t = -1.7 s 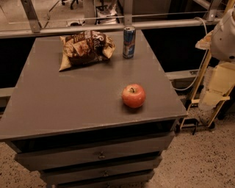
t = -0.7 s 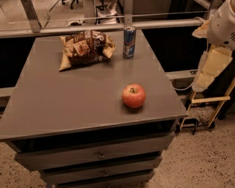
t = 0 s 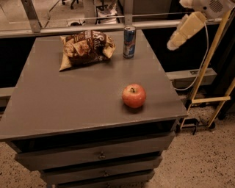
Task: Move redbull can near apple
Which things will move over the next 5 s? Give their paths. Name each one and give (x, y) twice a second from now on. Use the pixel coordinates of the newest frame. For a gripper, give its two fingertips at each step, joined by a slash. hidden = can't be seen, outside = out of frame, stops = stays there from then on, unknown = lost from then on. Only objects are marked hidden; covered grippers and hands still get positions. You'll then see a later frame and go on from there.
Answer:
robot gripper: (170, 47)/(181, 2) (162, 44)/(172, 3) (154, 40)/(163, 3) (146, 41)/(154, 6) (138, 50)/(146, 15) (135, 54)/(146, 21) (133, 56)/(145, 25) (130, 57)/(143, 29) (127, 58)/(140, 32) (125, 58)/(139, 34) (124, 58)/(138, 35)

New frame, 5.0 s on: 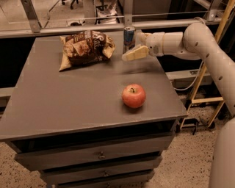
Red Bull can: (129, 43) (129, 43) (127, 43) (125, 44) (123, 45) (121, 44) (118, 42) (119, 39) (123, 35) (126, 32) (127, 34)
robot gripper: (124, 58)/(138, 35) (122, 58)/(135, 35) (120, 56)/(132, 37) (119, 53)/(129, 39) (119, 51)/(126, 41) (117, 50)/(124, 40) (113, 48)/(121, 39) (114, 45)/(122, 36) (118, 42)/(125, 32) (121, 39)/(128, 29) (122, 41)/(129, 30)

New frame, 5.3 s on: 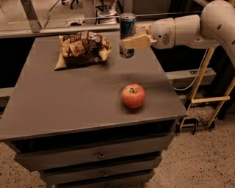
Red Bull can: (127, 36) (130, 40) (132, 45) (133, 52) (133, 58) (131, 63) (131, 65) (130, 68) (126, 72) (131, 73) (129, 73)
red apple: (134, 96) (134, 96) (134, 96) (134, 96) (134, 96) (134, 96) (134, 96) (134, 97) (135, 100) (140, 106) (139, 105)
robot gripper: (122, 44)/(129, 32) (125, 49)/(132, 36) (127, 54)/(134, 41) (127, 60)/(134, 48) (127, 66)/(134, 55) (126, 72)/(132, 59) (126, 75)/(132, 62) (126, 78)/(132, 63) (126, 84)/(131, 62) (131, 89)/(133, 54) (129, 81)/(131, 48)

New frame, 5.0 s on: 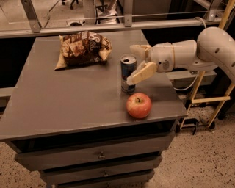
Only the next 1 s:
robot gripper: (129, 81)/(131, 48) (139, 69)/(142, 35) (150, 57)/(152, 21)

